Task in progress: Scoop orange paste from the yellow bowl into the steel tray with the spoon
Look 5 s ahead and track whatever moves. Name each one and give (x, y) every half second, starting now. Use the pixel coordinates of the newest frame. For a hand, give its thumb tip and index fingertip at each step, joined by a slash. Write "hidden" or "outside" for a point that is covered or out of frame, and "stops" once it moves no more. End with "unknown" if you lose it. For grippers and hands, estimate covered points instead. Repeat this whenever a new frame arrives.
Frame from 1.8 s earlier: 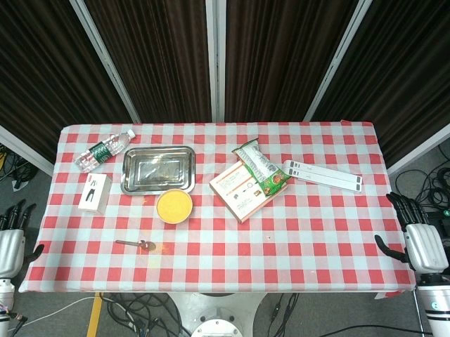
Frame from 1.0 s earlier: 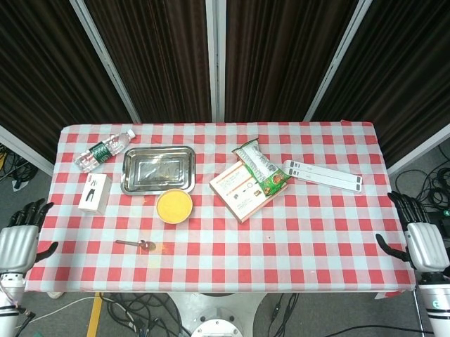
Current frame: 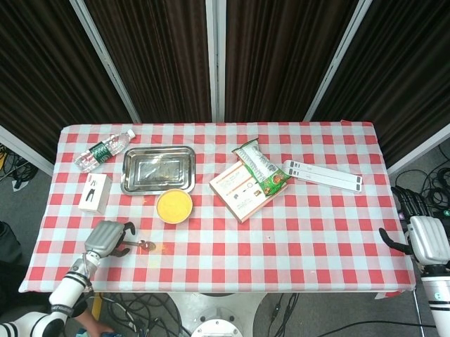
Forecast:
metal spoon: (138, 244) (138, 244) (137, 243) (134, 233) (150, 205) (163, 206) (163, 206) (163, 206) (163, 207) (162, 208) (158, 201)
left robot hand: (129, 250)/(134, 234) (128, 248)/(130, 238) (126, 244)/(129, 238) (122, 232)/(124, 227) (139, 203)/(141, 198) (152, 203)/(155, 198) (151, 203)/(154, 197) (152, 205)/(155, 199) (153, 205)/(155, 201) (151, 205)/(153, 201) (150, 199)/(153, 194)
right robot hand: (380, 229)/(392, 187) (381, 230)/(392, 189) (382, 230)/(393, 188) (381, 227)/(392, 185) (381, 226)/(392, 184) (385, 225)/(397, 183) (389, 225)/(401, 184) stops

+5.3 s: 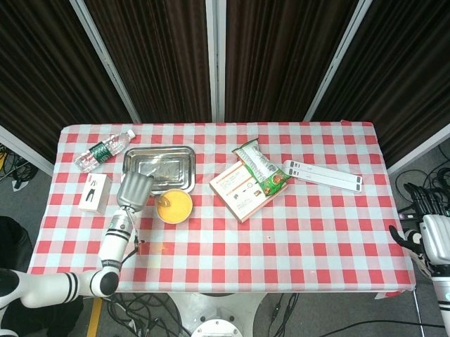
metal spoon: (156, 197) (162, 196) (167, 202) (169, 203) (165, 200) (161, 196) (166, 200) (169, 205) (165, 202) (160, 198) (160, 192)
left robot hand: (149, 194)/(153, 190) (157, 194)/(163, 189) (162, 199)/(168, 194) (163, 200)/(168, 195) (157, 196)/(161, 191) (155, 194)/(160, 189) (161, 198)/(168, 192) (162, 201)/(168, 196) (154, 199)/(157, 194) (150, 195)/(152, 189) (155, 191)/(160, 185)

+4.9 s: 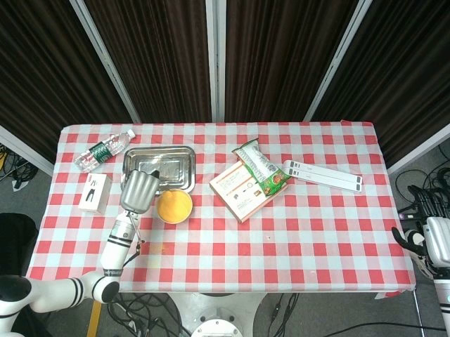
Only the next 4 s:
metal spoon: (160, 192) hidden hidden hidden (165, 190) (158, 177) (159, 174) stops
left robot hand: (153, 191)/(157, 185) (160, 192)/(167, 187) (163, 193)/(170, 188) (161, 192)/(167, 186) (156, 188)/(162, 181) (149, 176)/(151, 170) (147, 176)/(148, 167) (136, 174)/(138, 156) (82, 208)/(80, 178)

